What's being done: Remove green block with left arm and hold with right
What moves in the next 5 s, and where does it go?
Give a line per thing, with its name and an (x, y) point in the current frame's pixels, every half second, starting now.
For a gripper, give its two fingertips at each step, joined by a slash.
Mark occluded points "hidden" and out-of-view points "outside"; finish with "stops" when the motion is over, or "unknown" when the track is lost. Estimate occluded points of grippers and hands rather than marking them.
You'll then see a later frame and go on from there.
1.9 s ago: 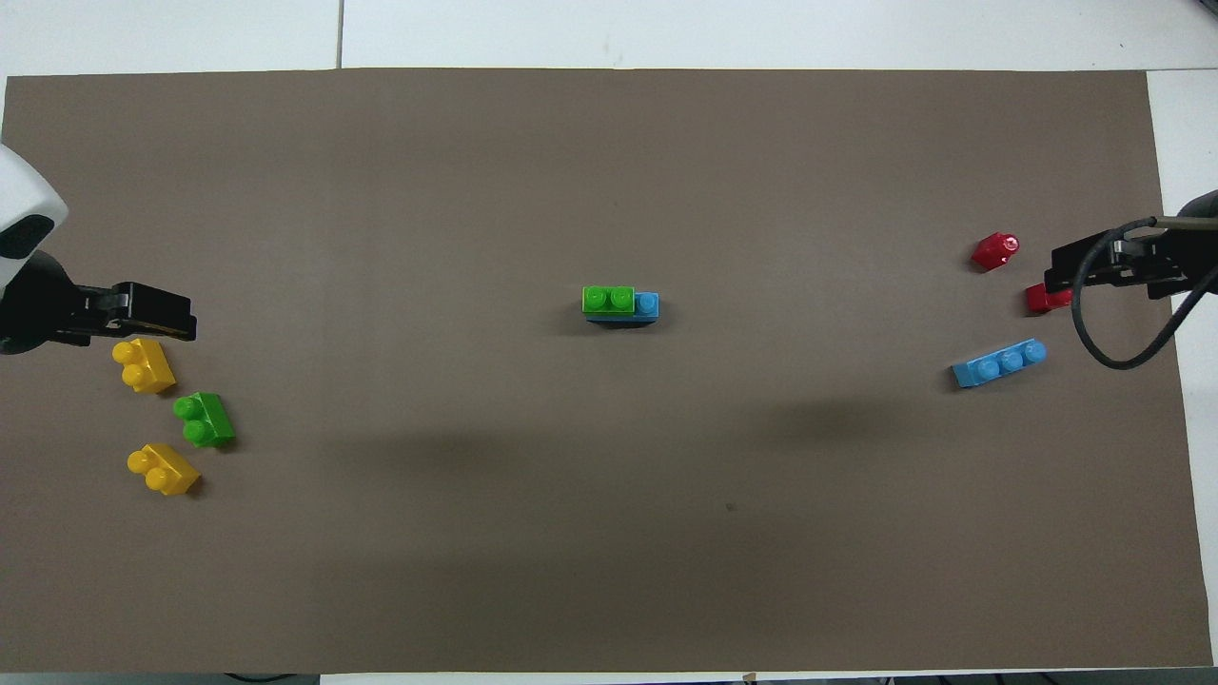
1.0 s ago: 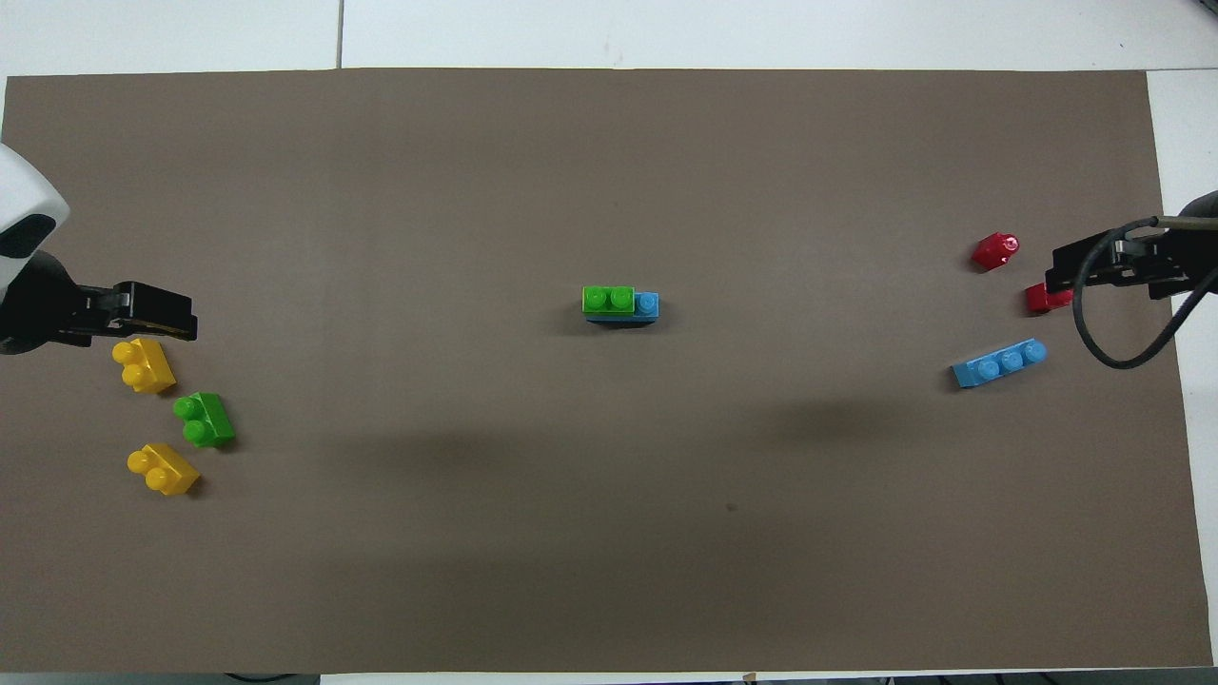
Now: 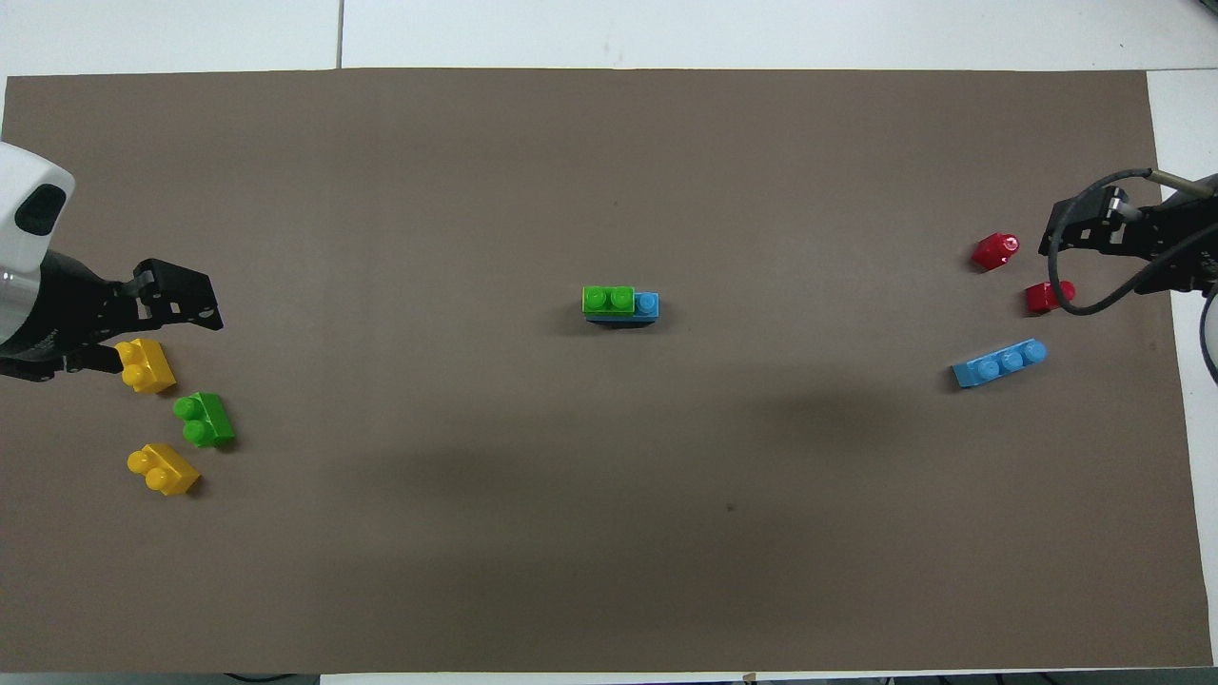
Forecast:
robot's left gripper: (211, 317)/(116, 359) (281, 316)/(213, 392) (417, 331)/(379, 422) (485, 341)/(463, 433) (528, 305)/(524, 389) (551, 284)/(555, 360) (572, 264)/(582, 335) (581, 262)/(594, 331) stops
robot's right gripper: (1138, 280)/(1048, 244) (1040, 319)/(992, 239) (869, 323)/(853, 240) (792, 325)/(784, 248) (747, 336)/(738, 262) (701, 339)/(693, 269) (677, 345)/(671, 279) (657, 346)/(653, 280) (654, 344)/(650, 283) (651, 333)/(649, 291) (647, 322)/(646, 297)

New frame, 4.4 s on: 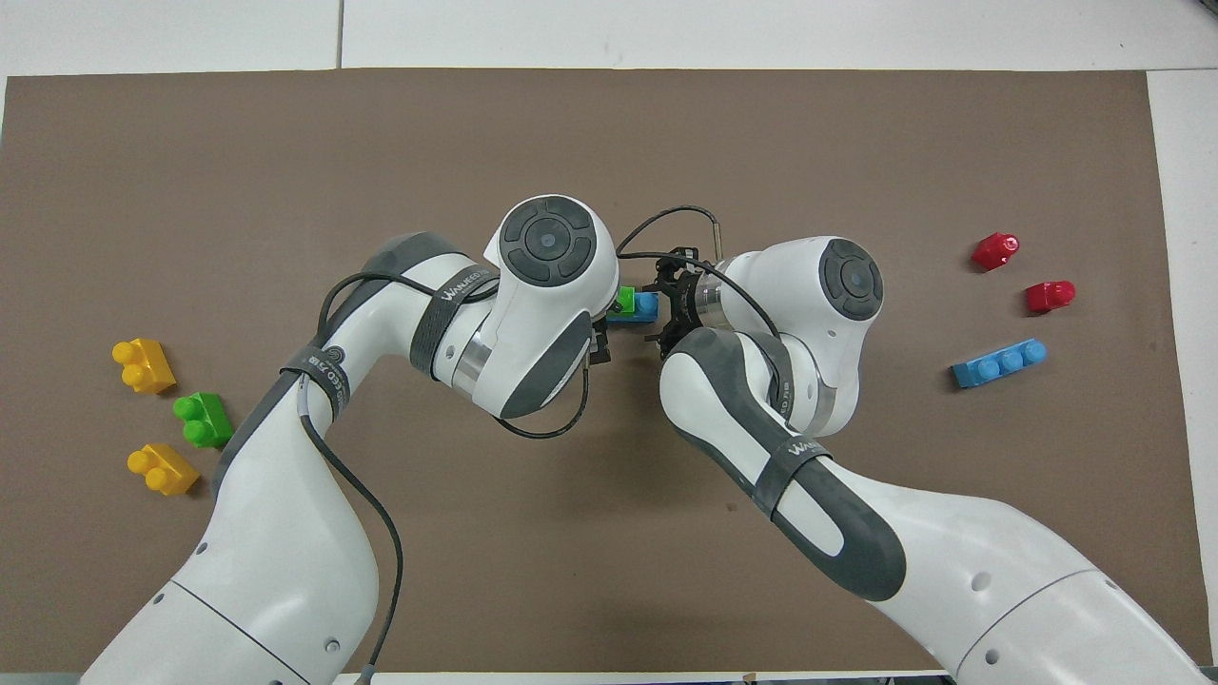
green block: (609, 301) (609, 310) (603, 306) (606, 304) (589, 295) (503, 286) (389, 272) (294, 276) (224, 284) (225, 302) (221, 307)
long blue block: (622, 306) (620, 312) (613, 306) (617, 306) (626, 297) (631, 287) (666, 261) (790, 247) (920, 249) (923, 286) (929, 297)
robot's left gripper: (583, 268)/(596, 336) (583, 268)/(597, 335) (589, 278)/(600, 331) (592, 289)/(597, 316) (573, 284)/(579, 312) (498, 274)/(500, 303) (378, 256)/(373, 283) (289, 251)/(277, 276) (224, 263)/(208, 285) (228, 281)/(209, 299) (221, 288)/(203, 306)
robot's right gripper: (652, 335)/(649, 289) (649, 323)/(648, 300) (642, 319)/(642, 295) (645, 319)/(645, 295) (654, 310)/(655, 286) (656, 305)/(657, 281) (685, 278)/(686, 254) (816, 242)/(813, 215) (949, 262)/(946, 235) (949, 294)/(945, 270) (960, 309)/(955, 285)

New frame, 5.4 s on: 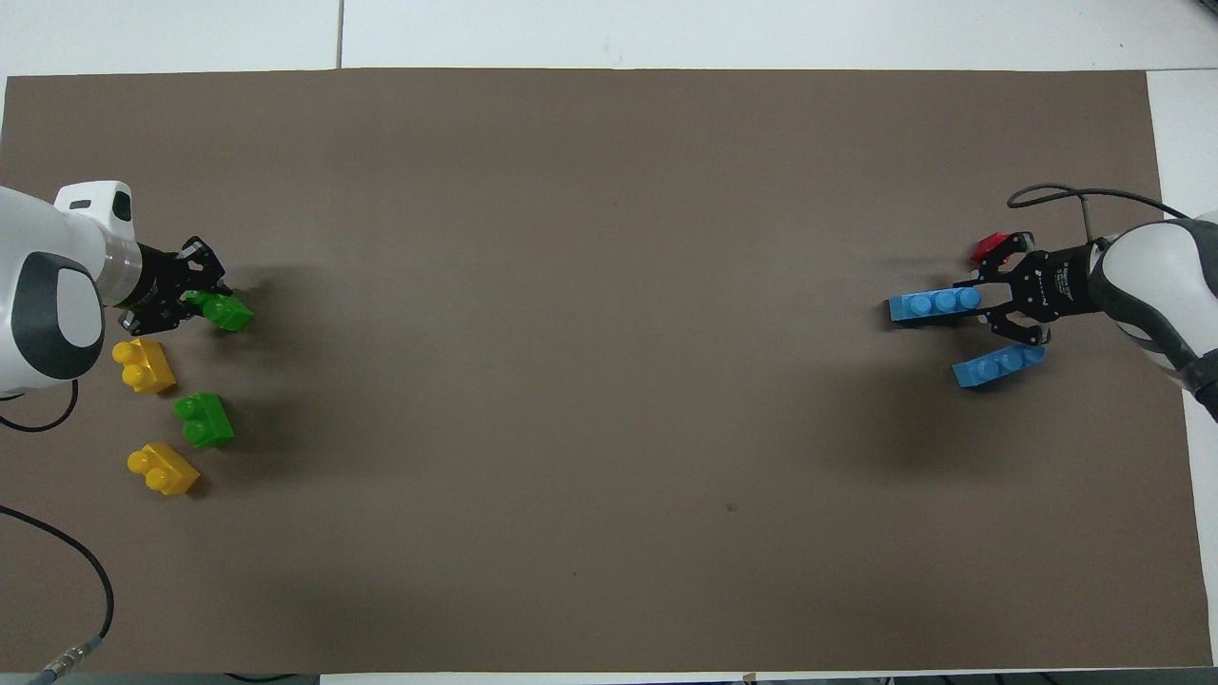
green block: (219, 310) (220, 306) (240, 301) stops
robot's left gripper: (220, 289)/(204, 307) (220, 286)/(205, 307) (239, 280)/(226, 301) (247, 279)/(225, 314) (233, 255)/(195, 312) (189, 222)/(133, 276) (180, 224)/(89, 242) (171, 257)/(74, 264) (129, 293)/(20, 304) (136, 311)/(30, 323) (134, 307)/(32, 323)
robot's right gripper: (961, 310)/(957, 286) (956, 311)/(951, 285) (968, 318)/(957, 258) (1015, 288)/(991, 219) (1084, 251)/(1029, 193) (1115, 235)/(1036, 196) (1146, 238)/(1056, 212) (1176, 260)/(1078, 237) (1204, 260)/(1101, 244) (1208, 260)/(1103, 246) (1194, 264)/(1086, 253)

